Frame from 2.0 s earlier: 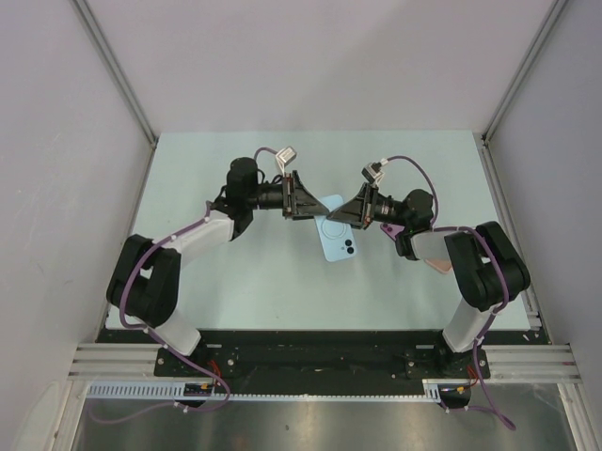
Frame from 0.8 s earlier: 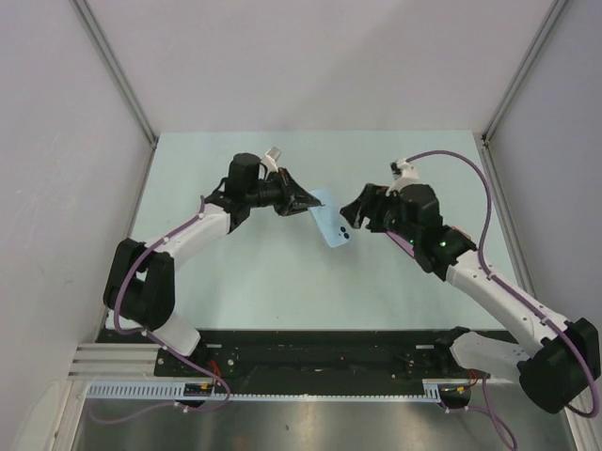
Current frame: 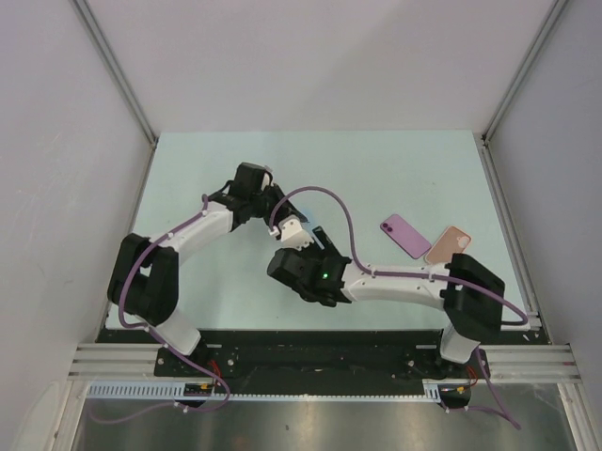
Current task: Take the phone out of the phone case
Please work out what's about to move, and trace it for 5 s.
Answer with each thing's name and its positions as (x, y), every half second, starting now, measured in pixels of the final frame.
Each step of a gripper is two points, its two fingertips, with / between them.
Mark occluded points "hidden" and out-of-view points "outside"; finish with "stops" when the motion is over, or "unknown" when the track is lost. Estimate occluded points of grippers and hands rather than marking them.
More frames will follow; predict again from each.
phone with black screen: (318, 234) (317, 239) hidden (337, 198) (329, 196) (319, 201) (317, 202) (318, 202) (313, 198) (311, 197) (305, 182)
light blue phone case: (318, 234) (317, 239) hidden (337, 198) (329, 196) (319, 201) (317, 202) (318, 202) (313, 198) (311, 197) (305, 182)
robot's left gripper: (304, 221)/(305, 220) (304, 221)/(306, 219) (294, 213)/(312, 194) (294, 203)/(301, 187) (317, 202)/(315, 189) (323, 198)/(324, 189) (323, 199)/(324, 191) (323, 195)/(324, 194) (318, 190)/(318, 189) (318, 190)/(318, 188) (310, 179)/(310, 178)
robot's right gripper: (305, 257)/(329, 243) (323, 249)/(323, 248) (334, 235)/(336, 234) (343, 216)/(344, 216) (335, 214)/(335, 214) (324, 220)/(324, 220) (323, 221)/(324, 222) (326, 218)/(327, 221) (339, 218)/(339, 222) (332, 216)/(331, 218) (323, 206)/(323, 206)

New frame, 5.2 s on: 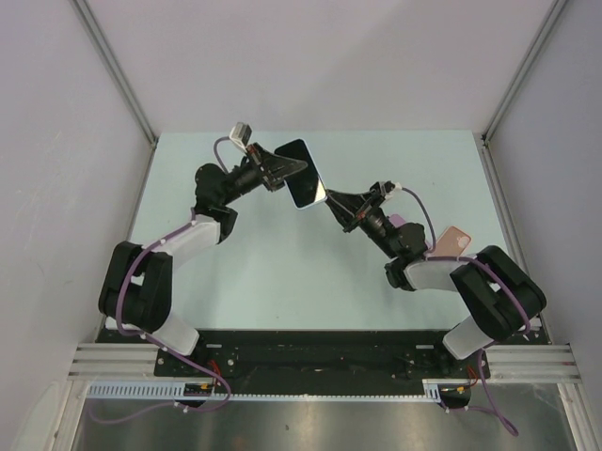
phone with black screen: (301, 174) (301, 167) (304, 171) (306, 173) (304, 170) (297, 166) (296, 166) (294, 165) (293, 159) stops
light blue phone case: (301, 174) (301, 167) (304, 171) (306, 173) (304, 170) (297, 166) (296, 166) (294, 165) (293, 159) stops
robot's left gripper: (308, 164)/(307, 163) (312, 158)/(311, 158) (311, 159)/(311, 158) (314, 162)/(313, 161) (312, 160)/(312, 158) (305, 156)/(305, 155) (303, 156)/(303, 155) (301, 155)/(300, 154) (299, 147)/(298, 146) stops
robot's right gripper: (323, 193)/(323, 193) (302, 199)/(302, 199) (333, 187)/(330, 198) (325, 190)/(331, 193) (321, 193)/(321, 193) (316, 187)/(314, 189) (316, 188)/(313, 190) (311, 187)/(311, 187) (313, 178)/(312, 179) (313, 172)/(312, 173) (313, 171)/(312, 172)

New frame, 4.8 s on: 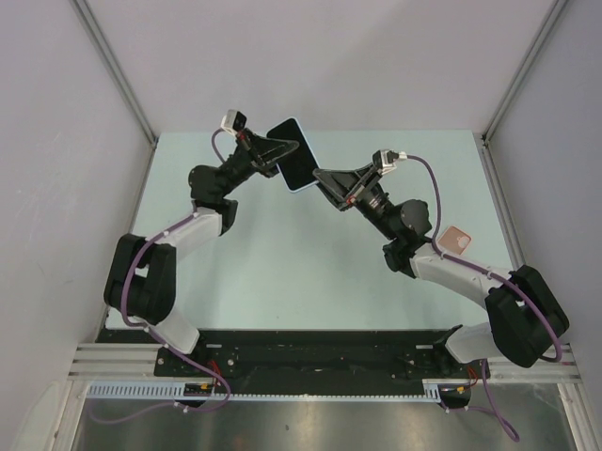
phone with black screen: (294, 155) (296, 157) (295, 157) (294, 156) (294, 154) (293, 149) (295, 184) (314, 215) (316, 216) (316, 212) (315, 203)
light blue phone case: (294, 155) (296, 157) (295, 157) (294, 156) (294, 154) (293, 149) (295, 184) (314, 215) (316, 216) (316, 212) (315, 203)
robot's left gripper: (300, 144)/(299, 142) (301, 146)/(299, 144) (300, 146)/(298, 144) (300, 145)/(298, 144) (298, 143)/(296, 141) (299, 136)/(297, 134) (304, 172)/(302, 172) (326, 209)/(326, 209) (327, 210)/(327, 210) (328, 206)/(327, 206) (327, 196)/(327, 197)
robot's right gripper: (313, 171)/(312, 172) (314, 171)/(313, 172) (313, 173)/(312, 174) (317, 169)/(312, 173) (317, 170)/(317, 170) (320, 166)/(320, 166) (358, 156)/(352, 158) (336, 161)/(338, 165) (329, 172)/(328, 174) (327, 174)/(327, 174) (327, 162)/(327, 163)

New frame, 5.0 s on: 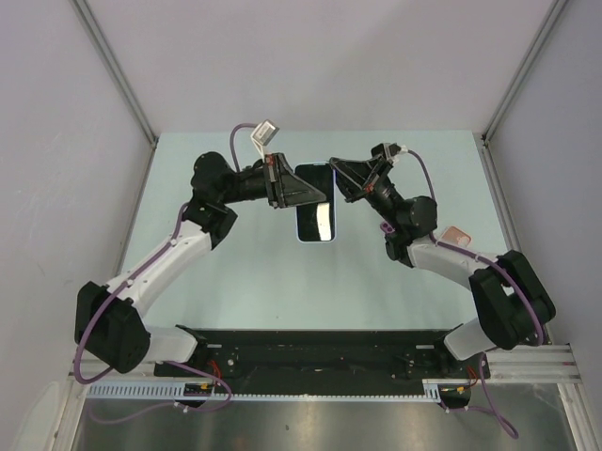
phone with black screen: (315, 202) (313, 203) (310, 206) (308, 204) (304, 206) (298, 212) (305, 238) (324, 251) (332, 268) (330, 277) (323, 279)
light blue phone case: (315, 202) (313, 203) (310, 206) (308, 204) (304, 206) (298, 212) (307, 238) (327, 252) (336, 269) (334, 278) (333, 279)
robot's left gripper: (327, 195)/(327, 196) (325, 195)/(325, 196) (323, 201)/(322, 201) (320, 196)/(320, 197) (319, 200)/(318, 200) (310, 207)/(308, 207) (328, 197)/(319, 198) (300, 166)/(313, 162) (277, 192)/(299, 185) (275, 206)/(297, 198) (279, 238)/(300, 227)
robot's right gripper: (327, 161)/(326, 162) (325, 161)/(324, 161) (324, 167)/(324, 167) (321, 168)/(321, 168) (321, 178)/(325, 178) (307, 194)/(307, 194) (320, 225)/(320, 225) (353, 251)/(354, 251) (342, 255)/(343, 255) (330, 259)/(334, 259) (329, 261)/(334, 261)

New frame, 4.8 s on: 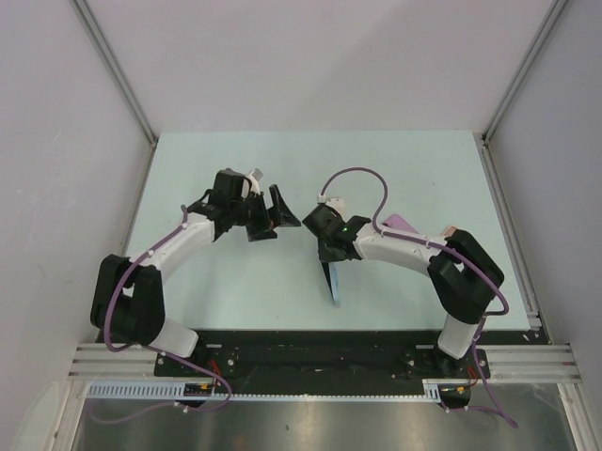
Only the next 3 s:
phone with black screen: (329, 278) (311, 282) stops
light blue phone case: (333, 278) (333, 280) (339, 280) (367, 253) (356, 248) stops
robot's left gripper: (277, 235)/(299, 224) (287, 249)/(309, 238) (287, 248)/(309, 236) (288, 241)/(309, 230) (283, 235)/(304, 224) (266, 218)/(288, 208) (253, 225)/(277, 218)
robot's right gripper: (329, 260)/(333, 260) (332, 266)/(337, 265) (338, 263)/(341, 263) (365, 236)/(368, 236) (353, 227)/(370, 235) (390, 212)/(420, 226) (410, 244)/(441, 260)

